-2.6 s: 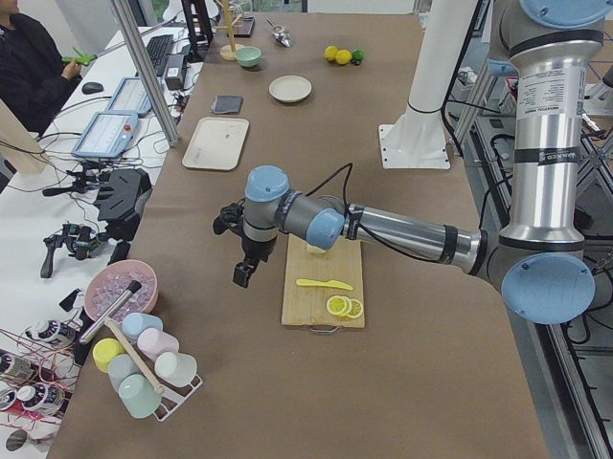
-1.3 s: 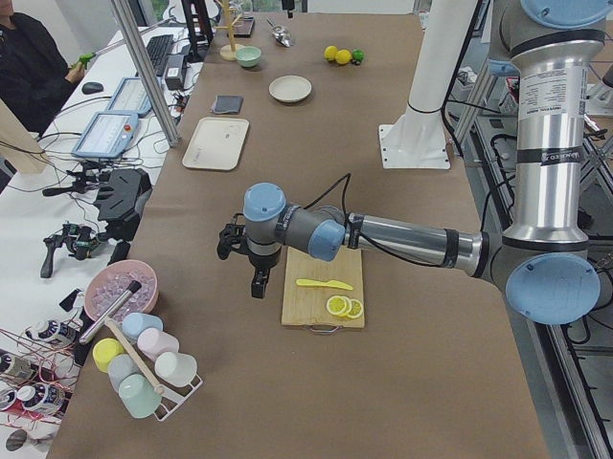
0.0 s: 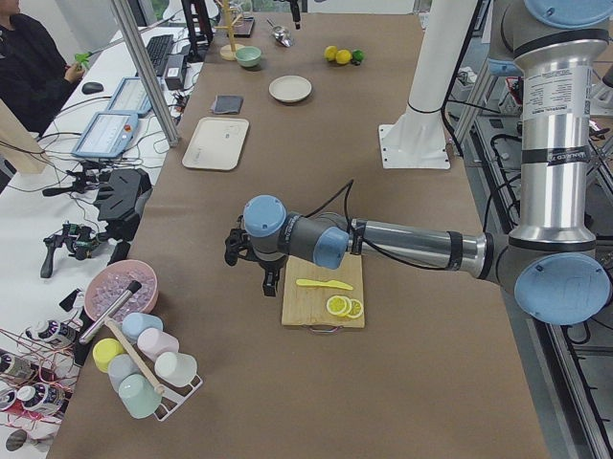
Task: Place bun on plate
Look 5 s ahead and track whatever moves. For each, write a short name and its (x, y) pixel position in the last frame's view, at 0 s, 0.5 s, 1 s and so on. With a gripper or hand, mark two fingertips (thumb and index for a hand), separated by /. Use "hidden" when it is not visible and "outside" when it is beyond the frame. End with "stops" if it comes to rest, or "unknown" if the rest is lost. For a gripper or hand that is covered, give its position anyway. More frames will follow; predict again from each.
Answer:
round cream plate: (290, 89) (290, 89) (290, 90) (289, 92) (288, 99) (287, 112) (302, 134) (310, 143) stops
pale bun: hidden hidden hidden hidden hidden (317, 246) (317, 246) (317, 246) (317, 243) (317, 241) (318, 214)
left gripper: (270, 296)/(271, 293) (268, 296)/(270, 293) (268, 296)/(270, 292) (267, 296)/(269, 292) (267, 289)/(268, 285) (267, 277)/(269, 272) (286, 263)/(287, 258) (304, 257)/(305, 251) (310, 251)/(310, 245) (316, 245)/(316, 240) (318, 218)/(318, 212)
right gripper: (298, 29)/(298, 27) (294, 54)/(294, 51) (292, 66)/(292, 64) (290, 77)/(290, 75) (289, 88)/(289, 86) (289, 100)/(289, 99) (304, 121)/(304, 119) (311, 129)/(311, 127) (307, 126)/(308, 124) (304, 123)/(304, 120) (297, 109)/(298, 106)
person's hand: (78, 64)/(83, 69) (78, 63)/(84, 68) (73, 59)/(78, 63) (68, 53)/(71, 58) (66, 51)/(69, 55) (68, 52)/(72, 55) (73, 57)/(77, 61) (78, 66)/(82, 70) (77, 64)/(82, 68) stops

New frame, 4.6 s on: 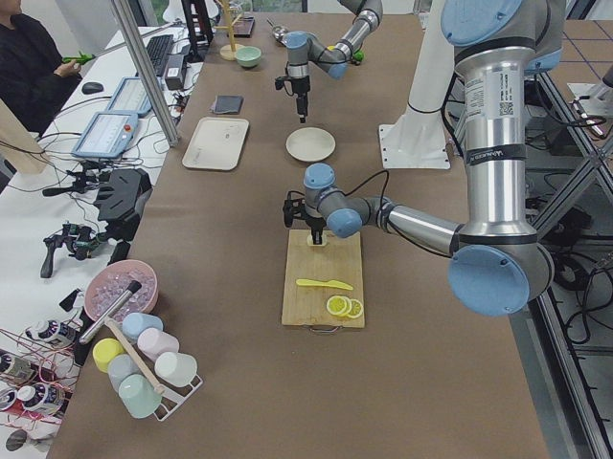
pale bun: (317, 240) (318, 206) (320, 172) (321, 142) stops
left gripper: (317, 244)/(317, 238) (318, 209)/(318, 204) (318, 175)/(320, 170) (319, 145)/(321, 140) (318, 147)/(321, 143) (309, 150)/(312, 145) (286, 152)/(289, 148) (274, 205)/(277, 201) (263, 262)/(266, 258) (253, 317)/(256, 313) (254, 320)/(256, 316)
right gripper: (303, 122)/(304, 120) (295, 105)/(297, 102) (287, 87)/(290, 84) (281, 71)/(284, 68) (282, 71)/(285, 68) (280, 65)/(283, 62) (272, 49)/(275, 46) outside outside outside outside

